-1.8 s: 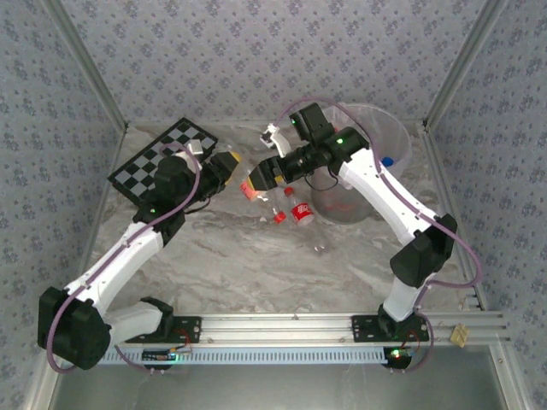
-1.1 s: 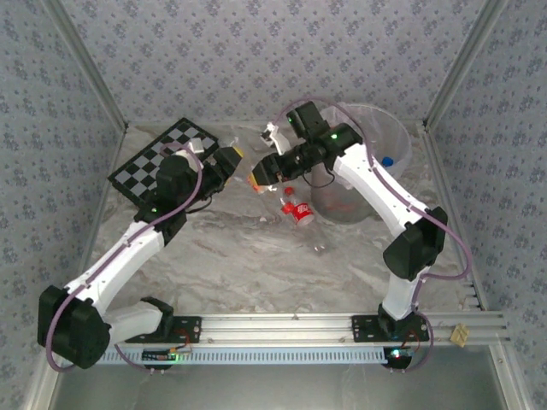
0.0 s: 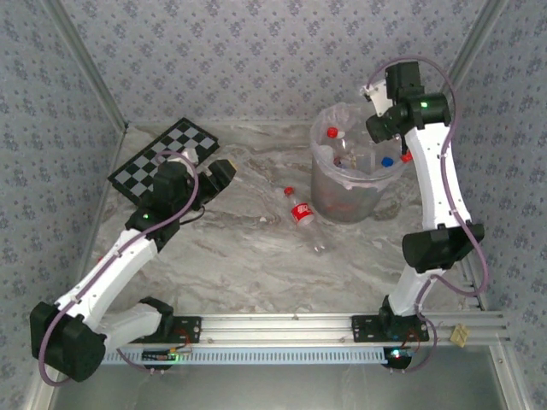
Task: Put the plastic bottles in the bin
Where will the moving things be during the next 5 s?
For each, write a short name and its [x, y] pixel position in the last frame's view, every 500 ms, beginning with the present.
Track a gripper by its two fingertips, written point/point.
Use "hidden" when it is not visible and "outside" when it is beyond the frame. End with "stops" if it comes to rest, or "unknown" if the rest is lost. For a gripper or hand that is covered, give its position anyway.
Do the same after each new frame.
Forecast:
clear bottle with orange label: [383, 132] [385, 132] [373, 138] [374, 147] [378, 145] [378, 146] [379, 144] stops
robot's left gripper: [220, 180]/[233, 167] [218, 180]/[232, 167] [216, 183]/[229, 170] [216, 186]/[229, 173] [216, 189]/[230, 175] [217, 189]/[230, 176] [217, 192]/[232, 179] [220, 198]/[236, 184] [202, 199]/[220, 185] stops
robot's right gripper: [378, 130]/[393, 122] [374, 118]/[404, 103] [371, 119]/[393, 112] [359, 133]/[376, 130] [380, 127]/[400, 123] [376, 136]/[393, 133] [365, 131]/[383, 128] [344, 133]/[372, 126] [293, 210]/[318, 195] [289, 228]/[314, 212] [290, 231]/[311, 217]

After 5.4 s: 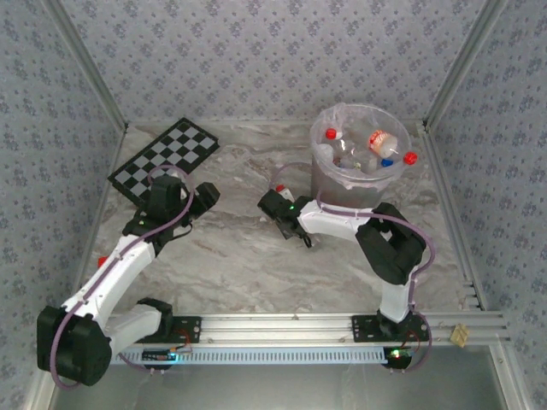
clear bottle with orange label: [379, 142] [379, 142] hidden hidden hidden [379, 142] [375, 141] [365, 139] [309, 147] [305, 142] [305, 142]
clear cola bottle with red label: [298, 218] [293, 208] [327, 116] [350, 122] [352, 131] [350, 140] [346, 142] [334, 144] [286, 166] [279, 166] [279, 166]
translucent bin with plastic liner: [356, 162] [356, 162] [356, 162] [356, 162] [356, 162] [356, 162] [353, 162] [346, 163] [298, 178] [287, 177] [287, 177]
robot's left gripper: [198, 206]/[215, 192] [194, 208]/[211, 193] [195, 208]/[211, 193] [194, 207]/[210, 192] [194, 208]/[211, 194] [194, 208]/[211, 194] [193, 209]/[210, 195] [194, 209]/[212, 195] [190, 205]/[208, 192] [177, 201]/[202, 189] [152, 196]/[185, 190]
robot's right gripper: [291, 225]/[308, 215] [290, 216]/[303, 209] [324, 129]/[343, 123] [349, 132]/[367, 128] [350, 143]/[370, 137] [354, 111]/[378, 107] [340, 129]/[353, 128] [330, 134]/[342, 133] [279, 152]/[290, 148] [286, 138]/[309, 130] [383, 161]/[419, 168]

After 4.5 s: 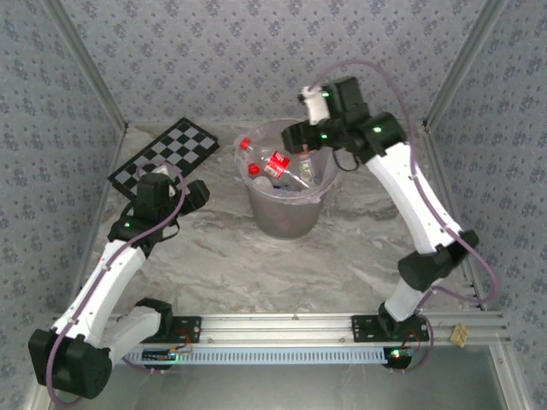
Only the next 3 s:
robot's left gripper: [177, 201]/[202, 188] [152, 196]/[185, 190] [148, 208]/[179, 204] [151, 203]/[181, 198] [146, 196]/[176, 191] [151, 200]/[180, 196] [151, 199]/[181, 195]
robot's right gripper: [287, 137]/[311, 129] [383, 162]/[418, 169] [371, 202]/[401, 207] [367, 191]/[398, 195] stops

